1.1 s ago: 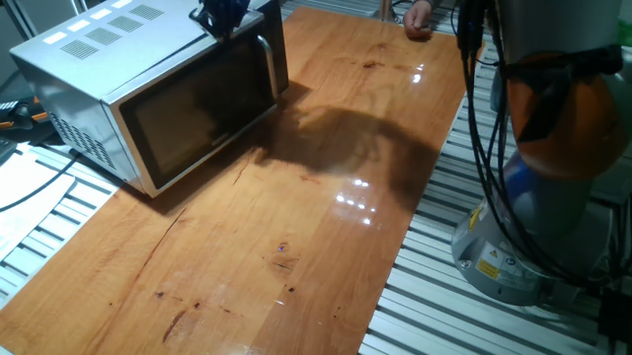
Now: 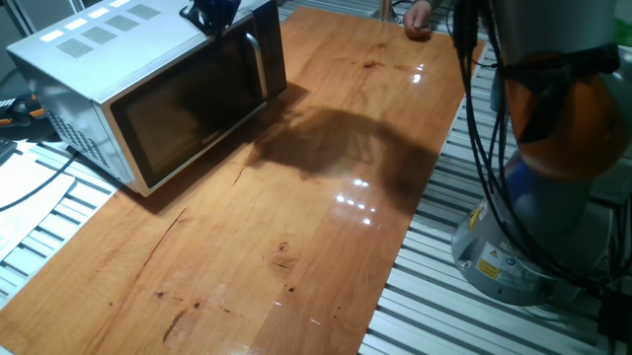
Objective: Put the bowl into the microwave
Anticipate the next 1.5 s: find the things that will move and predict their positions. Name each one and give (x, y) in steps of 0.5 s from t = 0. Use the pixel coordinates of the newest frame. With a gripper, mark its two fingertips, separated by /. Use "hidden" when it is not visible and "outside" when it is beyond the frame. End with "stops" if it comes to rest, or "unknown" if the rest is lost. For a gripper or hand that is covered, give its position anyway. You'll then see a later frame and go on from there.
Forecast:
black robot gripper: (211, 38)/(219, 35) (224, 37)/(232, 34) (228, 30)/(236, 27) (227, 32)/(235, 29)

